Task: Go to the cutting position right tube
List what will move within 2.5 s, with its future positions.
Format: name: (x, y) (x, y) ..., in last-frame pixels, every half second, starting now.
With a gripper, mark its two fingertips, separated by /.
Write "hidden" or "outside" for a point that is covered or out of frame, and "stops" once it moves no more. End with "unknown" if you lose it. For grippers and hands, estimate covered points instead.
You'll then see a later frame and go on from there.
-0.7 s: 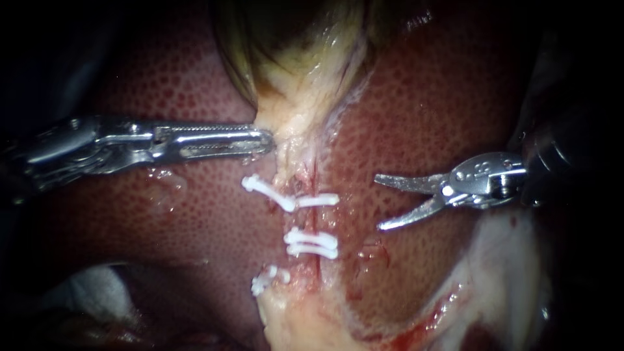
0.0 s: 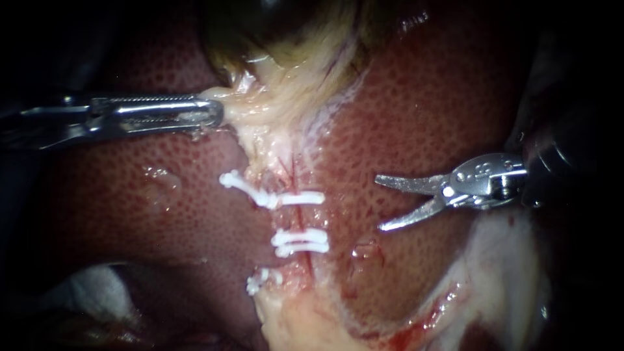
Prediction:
white surgical clip: (299, 236) (300, 237) (300, 237) (299, 238) (295, 242) (291, 246)
right gripper: (375, 179)/(379, 229) (347, 191)/(350, 239) (318, 202)/(321, 248) (292, 210)/(292, 253) (279, 213)/(281, 255) (256, 217)/(260, 258)

